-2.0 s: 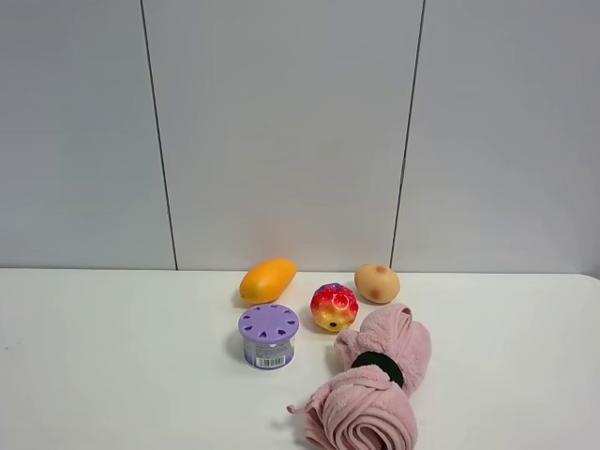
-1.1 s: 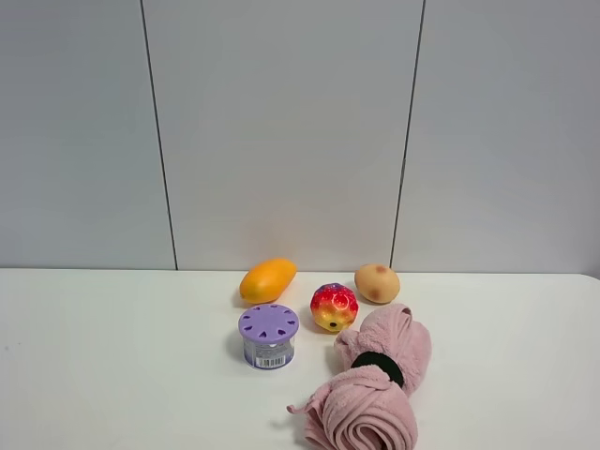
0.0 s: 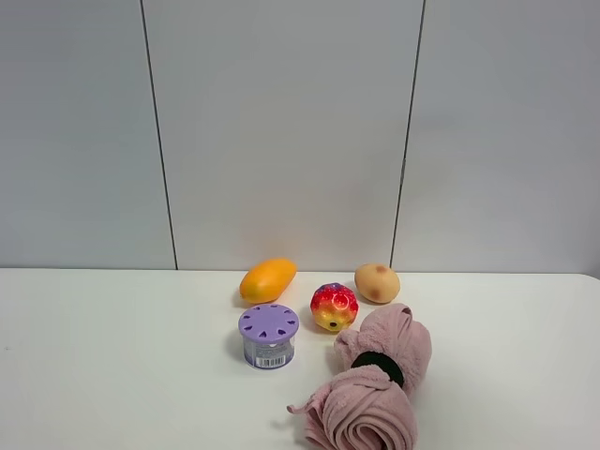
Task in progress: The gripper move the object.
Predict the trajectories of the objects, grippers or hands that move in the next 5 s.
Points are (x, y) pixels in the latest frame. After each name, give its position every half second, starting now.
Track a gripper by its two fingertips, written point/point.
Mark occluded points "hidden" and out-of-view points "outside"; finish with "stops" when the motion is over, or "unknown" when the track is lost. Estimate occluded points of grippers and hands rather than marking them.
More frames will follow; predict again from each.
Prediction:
tan potato with brown spots: (377, 283) (377, 283) (377, 283) (377, 283) (377, 283) (377, 283) (377, 283) (377, 282) (378, 282) (384, 239) (328, 213)
black robot gripper: outside outside (407, 206)/(463, 205) (380, 237)/(432, 231) (371, 263)/(420, 254) (367, 276)/(413, 268) (368, 283)/(403, 276) (374, 283)/(394, 278) (377, 282)/(392, 278) (383, 237)/(398, 234) (328, 209)/(343, 205)

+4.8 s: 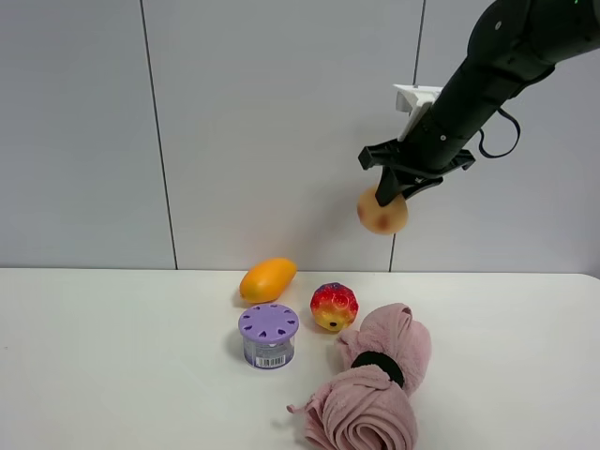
tan potato with brown spots: (382, 210) (247, 218) (201, 287) (223, 348) (237, 388) (236, 395) (244, 399) stops
black robot gripper: (382, 206)/(397, 203) (248, 214)/(262, 207) (200, 282)/(213, 270) (220, 344)/(231, 329) (231, 385)/(241, 367) (229, 394)/(240, 375) (223, 406)/(245, 367) (218, 301)/(241, 277) (400, 272)/(423, 253) (568, 250)/(591, 235) outside

